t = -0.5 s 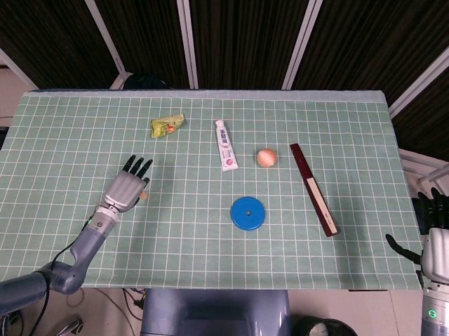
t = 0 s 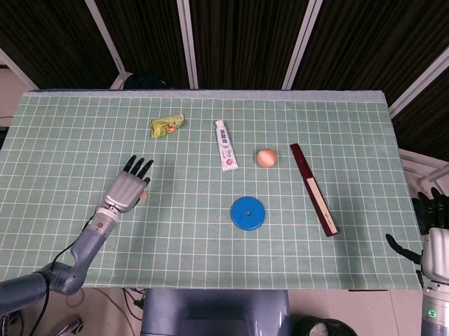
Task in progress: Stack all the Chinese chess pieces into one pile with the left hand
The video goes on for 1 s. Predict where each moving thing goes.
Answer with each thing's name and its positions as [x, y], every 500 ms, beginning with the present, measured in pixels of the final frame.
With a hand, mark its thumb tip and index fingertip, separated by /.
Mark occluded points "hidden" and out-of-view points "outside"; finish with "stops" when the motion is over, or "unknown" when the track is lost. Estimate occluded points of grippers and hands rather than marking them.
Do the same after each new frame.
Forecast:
left hand: [140, 195]/[149, 180] [126, 197]/[135, 174] [79, 209]/[81, 169]
right hand: [387, 235]/[413, 199] [387, 235]/[413, 199] [374, 244]/[394, 198]

